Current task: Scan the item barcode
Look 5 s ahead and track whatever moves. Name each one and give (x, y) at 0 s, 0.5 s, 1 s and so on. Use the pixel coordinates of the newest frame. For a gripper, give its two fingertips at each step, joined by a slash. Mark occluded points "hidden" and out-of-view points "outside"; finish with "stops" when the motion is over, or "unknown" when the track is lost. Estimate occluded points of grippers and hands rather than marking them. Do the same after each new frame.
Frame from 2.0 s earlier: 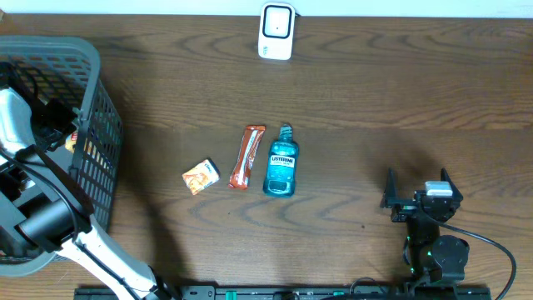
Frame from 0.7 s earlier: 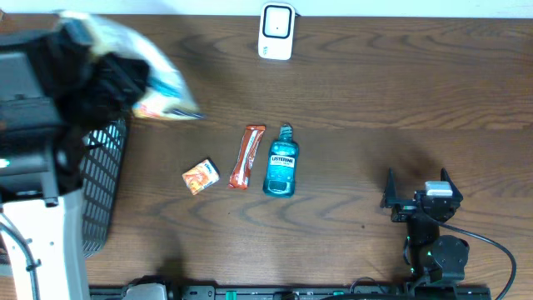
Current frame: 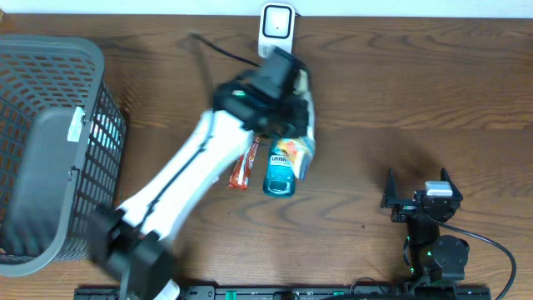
yellow snack bag: (298, 125) (336, 148) (335, 156) (334, 163) (342, 163) stops
light teal packet: (87, 127) (87, 127) (87, 127) (87, 127) (87, 127) hidden (87, 127) (87, 132) (89, 140) (88, 152) (84, 154)
robot's left gripper: (302, 127)/(304, 127) (340, 148)/(342, 148) (327, 158)/(335, 159) (316, 158)/(341, 159) (286, 97)/(323, 96) (19, 110)/(53, 64) (64, 162)/(74, 123) (86, 164)/(97, 129) (94, 146)/(101, 129) (98, 154)/(99, 153) (49, 135)/(49, 133)

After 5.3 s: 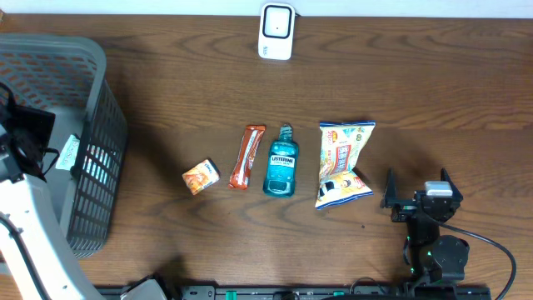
light teal packet: (82, 156) (82, 156) (82, 156) (62, 138) (29, 108) (204, 112) (237, 139) (271, 166) (291, 175) (302, 179) (302, 180)
robot's left gripper: (26, 151)/(36, 117) (75, 185)/(90, 148) (93, 169)/(97, 161) (83, 164)/(85, 161) (42, 111)/(43, 106) (216, 121)/(220, 120) (254, 168)/(258, 168) (272, 176)/(276, 176) (291, 178)/(295, 178) (311, 179)/(315, 179) (298, 190)/(306, 190)

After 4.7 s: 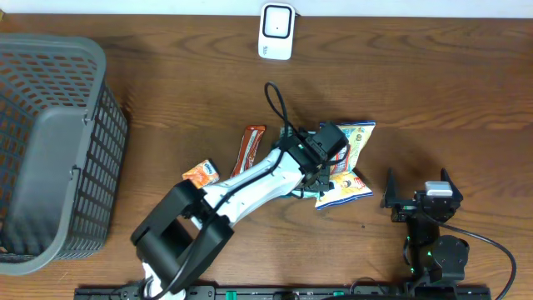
robot's left gripper: (307, 180)/(312, 181) (289, 189)/(315, 190) (289, 109)/(336, 117) (239, 25)/(300, 47) (221, 54)/(275, 82) (161, 93)/(227, 114) (112, 144)/(180, 170) (87, 201)/(158, 231) (59, 209)/(139, 242) (59, 209)/(139, 242) (50, 254)/(130, 288)
robot's right gripper: (393, 168)/(441, 169) (393, 168)/(441, 169) (393, 168)/(441, 169) (393, 168)/(441, 169) (393, 168)/(441, 169) (393, 168)/(441, 169) (393, 168)/(441, 169) (393, 168)/(441, 169) (387, 168)/(430, 169) (374, 171)/(405, 170) (353, 186)/(375, 177)

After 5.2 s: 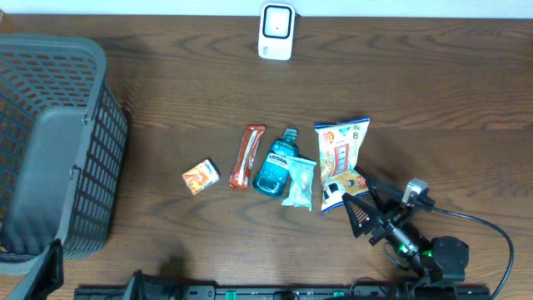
robot's left gripper: (59, 238)/(136, 267) (74, 218)/(145, 242) (73, 216)/(144, 236) (76, 214)/(147, 234) stops
robot's right gripper: (347, 193)/(367, 180) (351, 202)/(372, 185) (372, 176)/(403, 184) (361, 150)/(392, 163) (344, 144)/(385, 151) (335, 149)/(376, 151) (348, 163)/(348, 163) (335, 149)/(335, 149) (336, 144)/(361, 159) (331, 142)/(367, 158) (338, 159)/(344, 161)

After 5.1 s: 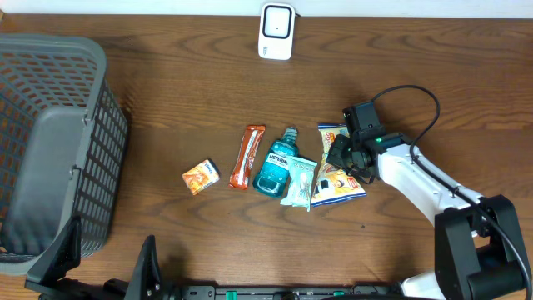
yellow snack bag: (337, 167) (339, 194) (334, 198) (328, 190) (329, 178) (339, 169) (346, 176) (351, 182) (354, 182) (360, 184) (362, 189)
robot's left gripper: (80, 213)/(149, 232) (80, 213)/(149, 232) (80, 213)/(149, 232) (80, 213)/(149, 232) (80, 213)/(149, 232) (80, 213)/(149, 232) (79, 214)/(148, 232) (75, 209)/(146, 229) (105, 185)/(167, 201) (135, 167)/(189, 185) (164, 163)/(207, 177)
robot's right gripper: (339, 158)/(339, 158) (352, 197)/(352, 198) (337, 202)/(337, 203) (327, 198)/(327, 198) (320, 182)/(320, 182) (341, 183)/(341, 183) (343, 187)/(343, 187) (346, 191)/(346, 191) (350, 190)/(350, 190) (354, 192)/(354, 192) (359, 198)/(359, 198)

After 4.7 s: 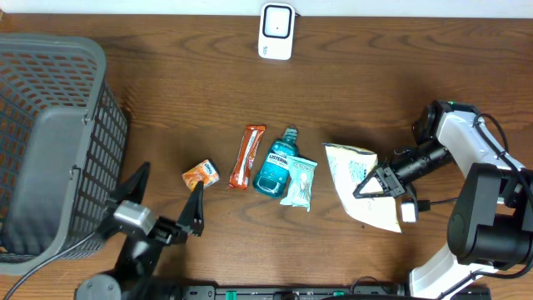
yellow snack bag: (362, 186) (361, 192) (360, 189) (360, 188) (357, 176) (353, 180) (346, 196) (338, 201) (332, 185) (320, 156) (303, 110)
robot's left gripper: (151, 163)/(199, 180) (170, 166)/(210, 177) (172, 168)/(211, 178) stops
robot's right gripper: (358, 194)/(357, 194) (357, 200)/(357, 200) (355, 198)/(355, 198) (356, 197)/(356, 197) (355, 186)/(355, 186) (352, 148)/(352, 149) (342, 177)/(342, 178) (326, 195)/(326, 195) (321, 192)/(321, 192) (314, 148)/(314, 149) (296, 89)/(297, 89)

